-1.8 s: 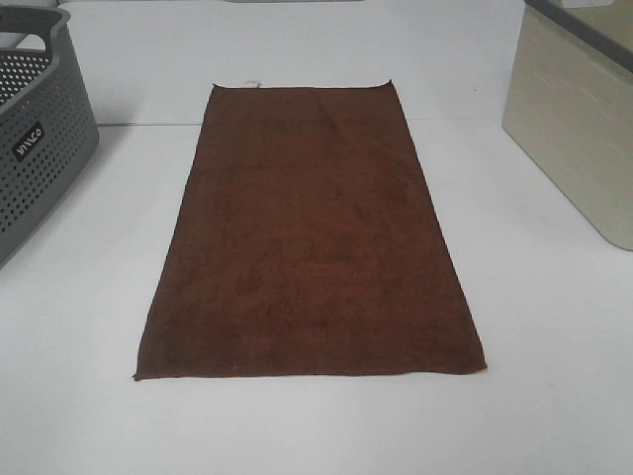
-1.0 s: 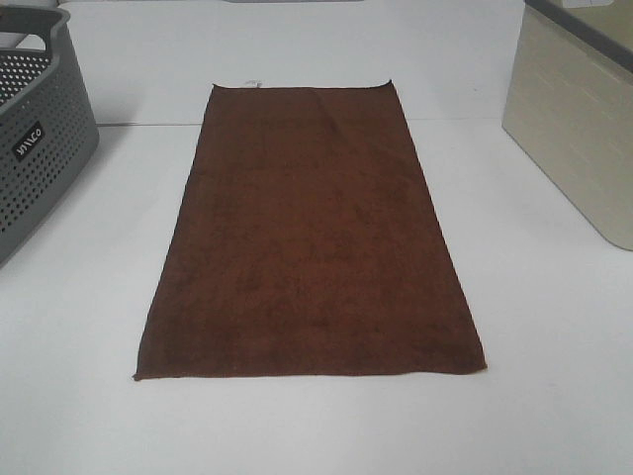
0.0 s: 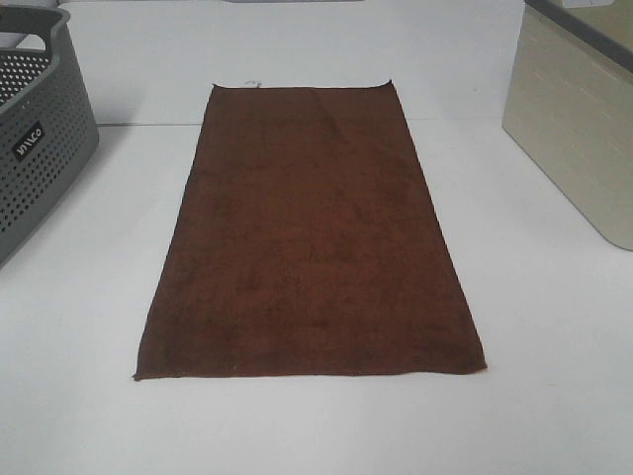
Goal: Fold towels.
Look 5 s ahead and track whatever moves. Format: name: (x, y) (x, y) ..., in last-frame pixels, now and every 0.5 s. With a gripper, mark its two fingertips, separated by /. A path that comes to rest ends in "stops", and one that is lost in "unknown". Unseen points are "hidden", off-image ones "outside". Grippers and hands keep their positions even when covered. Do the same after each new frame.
left gripper: outside outside outside outside outside outside (22, 280)/(0, 302) (99, 292)/(47, 316) (169, 299)/(115, 319) (183, 310)/(144, 325) (180, 323)/(160, 333)
right gripper: outside outside outside outside outside outside (587, 305)/(631, 327) (517, 295)/(587, 316) (465, 307)/(532, 328) (449, 312)/(496, 329) (442, 312)/(466, 323)

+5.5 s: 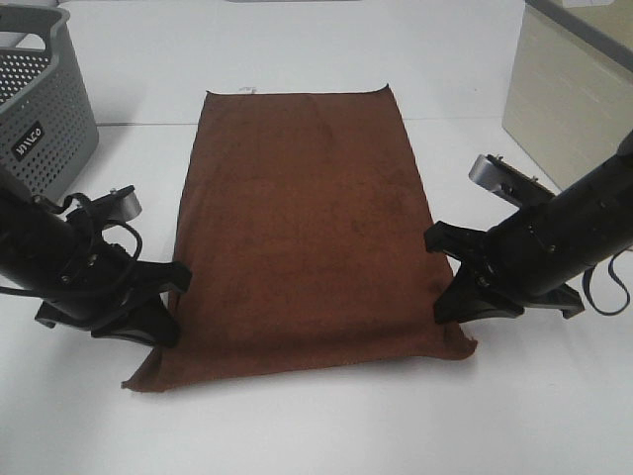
brown towel: (305, 245) (302, 278) (300, 272) (301, 227) (302, 206) (302, 191) stops
left gripper: (178, 334)/(174, 341) (148, 371)/(143, 380) (152, 329)/(147, 338) (197, 210)/(192, 217) (217, 157)/(212, 162) (219, 134)/(214, 139) (231, 118)/(213, 125) (235, 116)/(188, 126) (227, 134)/(170, 146) (218, 158)/(161, 178) (213, 174)/(158, 197)
right gripper: (435, 312)/(438, 319) (461, 371)/(464, 380) (456, 336)/(460, 345) (419, 197)/(422, 204) (401, 134)/(406, 138) (396, 119)/(402, 124) (384, 115)/(411, 120) (374, 113)/(430, 120) (377, 115)/(437, 124) (395, 135)/(456, 150) (403, 161)/(462, 181)

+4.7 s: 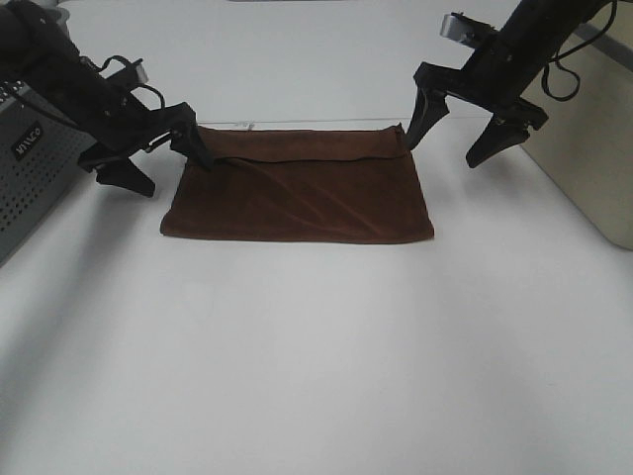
brown towel: (300, 188) (300, 188) (300, 188) (300, 188) (301, 188) (301, 189) (296, 203) (289, 237) (283, 245) (279, 214) (277, 202)
left gripper: (210, 166)/(152, 192) (216, 181)/(162, 202) (221, 193)/(170, 210) (214, 194)/(163, 211) (213, 203)/(181, 211) (206, 205)/(192, 208) (189, 220)/(183, 223) (163, 262)/(156, 265) (151, 261)/(144, 264) (160, 196)/(154, 200) (172, 170)/(153, 178)
right gripper: (408, 146)/(470, 164) (397, 174)/(455, 196) (387, 198)/(441, 224) (384, 200)/(435, 224) (386, 203)/(430, 218) (394, 206)/(416, 213) (406, 227)/(411, 228) (420, 271)/(426, 272) (424, 274)/(431, 276) (409, 219)/(415, 221) (393, 195)/(407, 200)

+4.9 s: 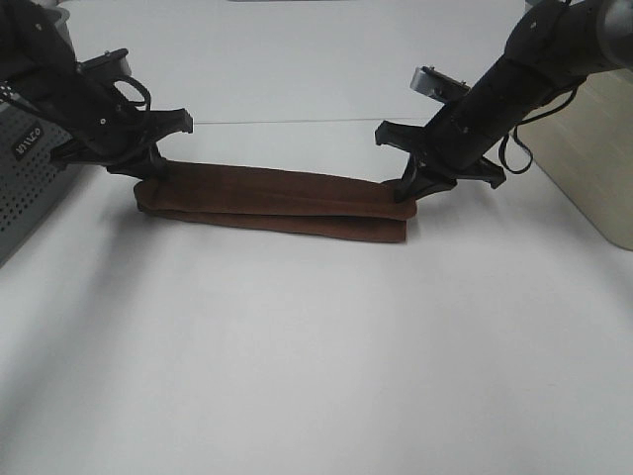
brown towel: (277, 201) (277, 206) (277, 206) (276, 207) (269, 207) (234, 198) (217, 194) (250, 203) (274, 210) stops
left gripper: (164, 172)/(158, 177) (192, 164)/(141, 180) (192, 169)/(133, 178) (196, 184)/(142, 194) (187, 184)/(165, 189) (152, 151)/(137, 154) (157, 127)/(144, 132) (269, 129)/(241, 143) (323, 109)/(284, 128) (252, 72)/(211, 85) (221, 83)/(178, 92)
right gripper: (397, 197)/(403, 199) (383, 190)/(419, 203) (371, 192)/(429, 215) (371, 192)/(429, 215) (371, 192)/(429, 215) (370, 199)/(429, 220) (371, 200)/(430, 221) (373, 187)/(434, 208) (355, 162)/(414, 189) (314, 133)/(365, 173) (308, 138)/(355, 181)

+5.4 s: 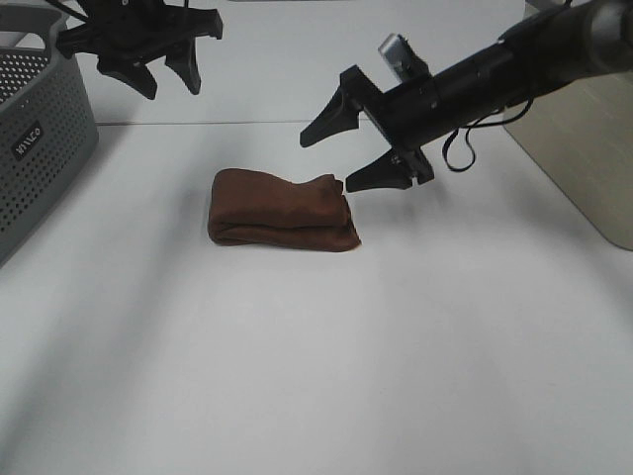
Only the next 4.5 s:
left gripper: (196, 92)/(152, 97) (123, 55)/(72, 49) outside outside outside outside outside outside outside outside
right gripper: (303, 142)/(348, 187) (373, 115)/(441, 145) outside outside outside outside outside outside outside outside

